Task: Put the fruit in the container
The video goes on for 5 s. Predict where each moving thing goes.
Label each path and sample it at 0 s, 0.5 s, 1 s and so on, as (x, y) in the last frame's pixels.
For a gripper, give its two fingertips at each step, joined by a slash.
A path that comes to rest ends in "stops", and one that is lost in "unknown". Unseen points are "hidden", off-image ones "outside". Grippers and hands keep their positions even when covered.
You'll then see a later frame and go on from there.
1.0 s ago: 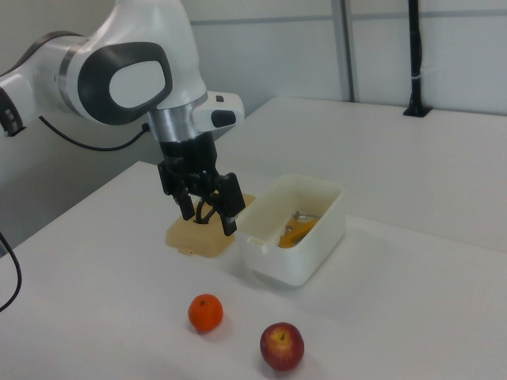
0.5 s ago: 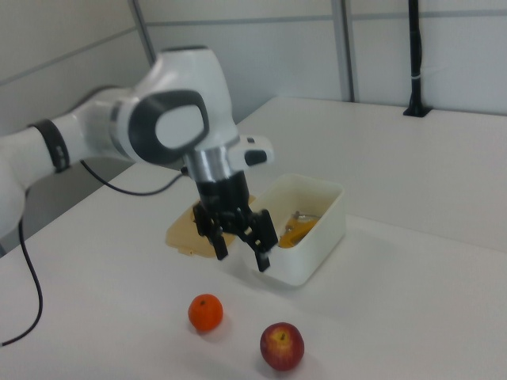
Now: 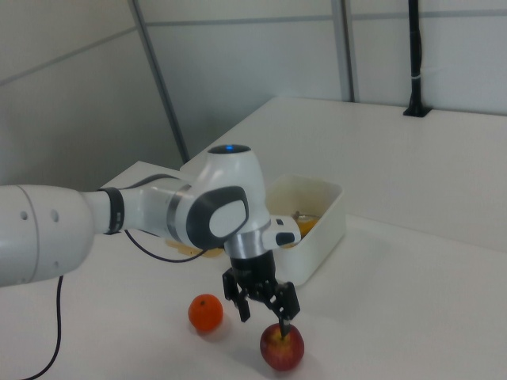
red apple: (282, 346) (292, 334) (301, 323) (308, 312) (312, 304) (314, 297) (312, 296) (305, 260) (299, 225) (287, 230) (275, 235)
gripper: (286, 331)/(249, 319) (297, 355)/(263, 343) (292, 362)/(278, 358) (310, 337)/(280, 330) (334, 314)/(296, 306) (327, 308)/(291, 298) (330, 302)/(294, 293) (331, 293)/(298, 285) (313, 233)/(283, 222) (284, 218)/(259, 198) (246, 257)/(213, 250)

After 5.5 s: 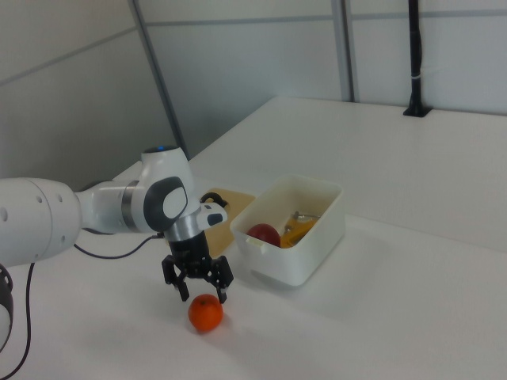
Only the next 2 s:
orange: (205, 313) (211, 312) (230, 252) (258, 235) (293, 249)
gripper: (223, 301)/(188, 299) (229, 318)/(200, 318) (249, 250)/(220, 249) (279, 207)/(252, 198) (272, 229)/(244, 219)

